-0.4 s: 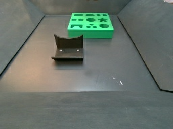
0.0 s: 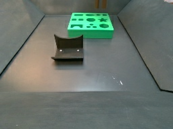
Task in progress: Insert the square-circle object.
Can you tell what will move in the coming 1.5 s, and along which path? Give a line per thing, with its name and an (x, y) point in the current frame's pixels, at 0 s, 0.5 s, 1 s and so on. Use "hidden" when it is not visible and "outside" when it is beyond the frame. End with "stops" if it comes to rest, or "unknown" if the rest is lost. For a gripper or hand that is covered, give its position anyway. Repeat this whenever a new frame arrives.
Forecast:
brown square-circle object: (101, 1) (103, 3) (104, 5) (106, 6)

